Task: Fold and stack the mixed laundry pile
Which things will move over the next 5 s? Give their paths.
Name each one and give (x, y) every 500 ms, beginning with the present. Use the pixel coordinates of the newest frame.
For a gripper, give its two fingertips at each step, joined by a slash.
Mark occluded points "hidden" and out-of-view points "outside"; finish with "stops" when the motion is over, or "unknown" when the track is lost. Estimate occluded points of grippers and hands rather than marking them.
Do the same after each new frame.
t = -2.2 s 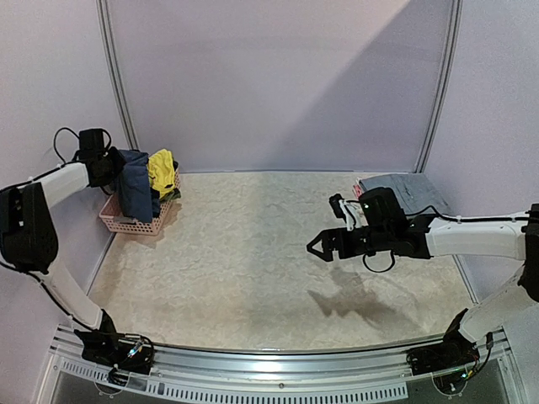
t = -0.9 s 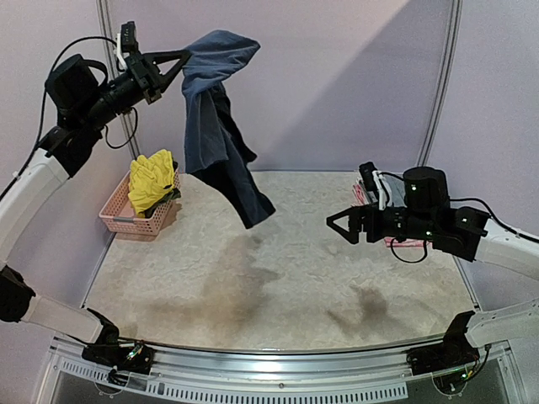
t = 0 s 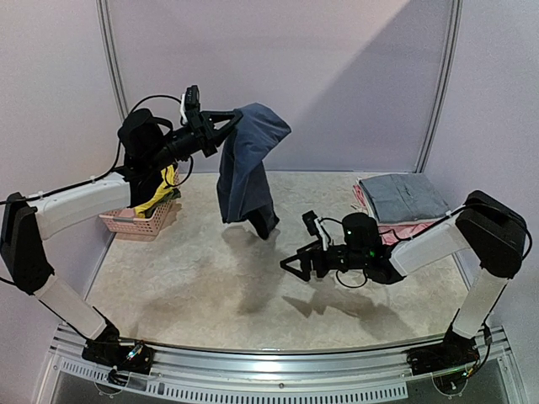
navy printed tank top: (249, 167) (254, 170) (247, 176) (258, 176) (308, 189) (305, 194) (296, 197) (284, 207) (267, 210) (254, 223) (263, 249)
robot's left gripper: (240, 115)/(240, 115) (247, 112)/(247, 112) (227, 122)/(227, 121) (147, 173)/(157, 152) (165, 193)/(185, 183) (209, 203)/(231, 209) (247, 221)/(265, 228) (259, 222)/(259, 222) (195, 150)/(195, 150) (239, 154)/(241, 154) (214, 198)/(237, 209)
robot's right gripper: (281, 265)/(297, 253) (266, 247)/(281, 236) (283, 238)/(284, 237) (311, 121)/(312, 120) (300, 105)/(301, 105) (306, 65)/(307, 65) (298, 72)/(300, 72) (310, 94)/(311, 93) (370, 89)/(372, 88) (363, 183)/(366, 182) (355, 214)/(359, 213)

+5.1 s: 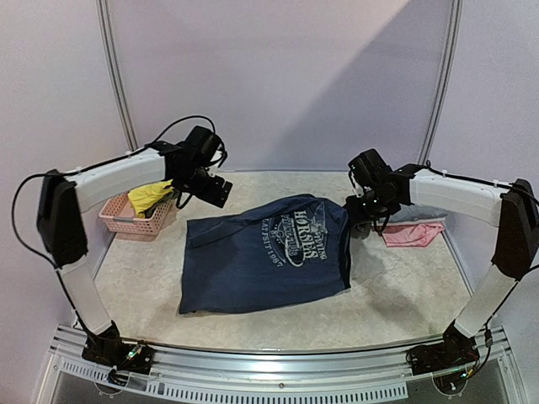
navy printed tank top: (265, 257) (266, 257) (266, 257) (265, 251) (263, 245) stops
robot's left gripper: (199, 190)/(226, 200) (174, 255)/(199, 266) (185, 244)/(200, 249) (201, 224)/(201, 224) (200, 148)/(200, 148) (177, 184)/(203, 187) (156, 238)/(182, 241) (156, 281)/(172, 278) (169, 294)/(179, 291) (174, 292)/(180, 291) (178, 290)/(178, 290)
robot's right gripper: (354, 215)/(358, 214) (356, 218)/(360, 218) (358, 226)/(364, 225) (360, 225)/(366, 224) (363, 213)/(370, 212) (358, 219)/(386, 214) (351, 242)/(383, 237) (352, 266)/(378, 265) (337, 274)/(354, 273) (327, 288)/(339, 287) (328, 289)/(331, 288)

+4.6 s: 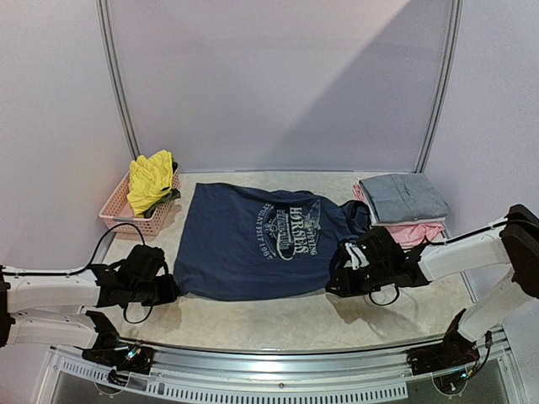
navy printed tank top: (263, 242) (263, 242) (264, 236) (260, 231) (257, 209) (256, 201) (254, 224) (269, 268) stops
robot's left gripper: (176, 292)/(179, 291) (177, 288)/(177, 288) (167, 275)/(167, 275) (161, 241)/(161, 241) (134, 164)/(134, 164) (95, 86)/(95, 86) (152, 126)/(152, 126) (172, 184)/(195, 179) (169, 211)/(195, 212) (171, 295)/(193, 302) (175, 300)/(190, 304)
robot's right gripper: (326, 289)/(337, 288) (330, 289)/(331, 289) (335, 274)/(336, 274) (342, 241)/(342, 241) (369, 171)/(369, 170) (400, 111)/(400, 111) (349, 123)/(349, 123) (321, 173)/(341, 178) (324, 180)/(347, 184) (336, 217)/(360, 216) (299, 228)/(318, 225)

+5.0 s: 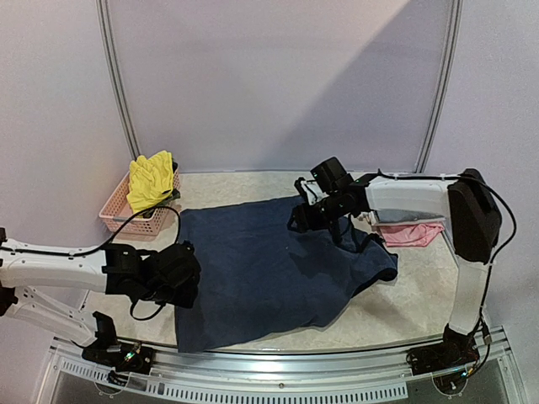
navy printed tank top: (269, 268) (269, 268) (266, 264) (263, 260) (263, 259) (263, 259) (263, 259) (263, 259) (265, 257) (269, 253) (274, 249)
robot's left gripper: (182, 290)/(197, 293) (194, 280)/(206, 282) (186, 258)/(198, 259) (176, 264)/(189, 265) (163, 256)/(179, 256) (156, 261)/(177, 264) (147, 265)/(177, 268) (146, 265)/(176, 269) (145, 264)/(175, 267) (143, 264)/(172, 266) (145, 271)/(172, 274)
robot's right gripper: (289, 227)/(306, 225) (289, 232)/(304, 232) (292, 229)/(306, 229) (285, 224)/(302, 223) (320, 229)/(340, 221) (326, 245)/(339, 237) (324, 248)/(334, 243) (328, 238)/(329, 237) (347, 190)/(348, 190) (365, 180)/(366, 180) (363, 177)/(375, 175)

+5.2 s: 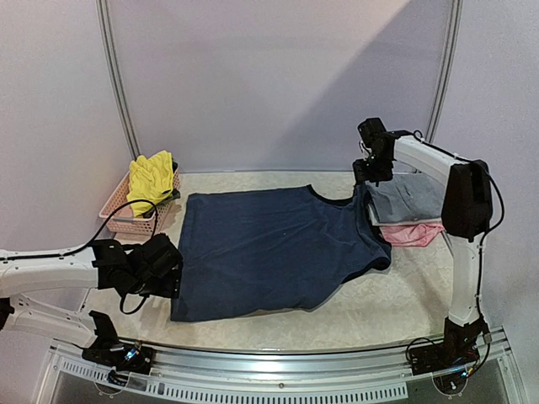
navy printed tank top: (275, 248) (275, 248) (275, 248) (275, 247) (275, 247) (275, 242) (275, 239) stops
robot's left gripper: (152, 279)/(178, 284) (160, 310)/(179, 314) (179, 319)/(179, 319) (166, 300)/(166, 300) (164, 301)/(164, 301) (166, 293)/(166, 293) (166, 271)/(166, 271) (174, 269)/(174, 269) stops
robot's right gripper: (358, 180)/(377, 177) (339, 214)/(362, 212) (323, 278)/(346, 274) (324, 302)/(340, 302) (319, 297)/(321, 297) (322, 281)/(323, 281) (320, 258)/(320, 258) (307, 254)/(320, 252) (304, 260)/(314, 262) (306, 264)/(317, 266) (307, 267)/(318, 269)

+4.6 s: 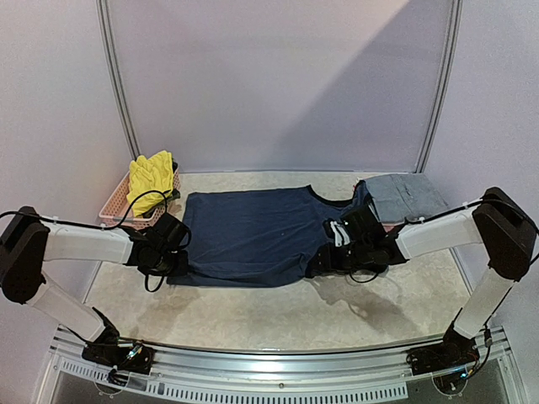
navy printed tank top: (277, 236) (277, 236) (277, 236) (277, 236) (277, 236) (276, 236) (274, 236) (275, 243) (278, 257) (280, 270) (280, 270)
robot's left gripper: (178, 267)/(178, 267) (178, 268)/(178, 268) (178, 268)/(178, 268) (178, 268)/(178, 268) (178, 269)/(178, 269) (176, 259)/(176, 259) (164, 270)/(164, 270) (164, 279)/(164, 279) (176, 322)/(176, 322) (174, 313)/(190, 315) (174, 252)/(192, 252)
robot's right gripper: (309, 265)/(319, 267) (306, 266)/(316, 268) (301, 260)/(311, 262) (298, 259)/(305, 260) (301, 264)/(302, 264) (310, 252)/(311, 252) (331, 276)/(332, 276) (348, 277)/(348, 277) (359, 317)/(360, 317) (361, 319)/(367, 318) (361, 316)/(373, 315)

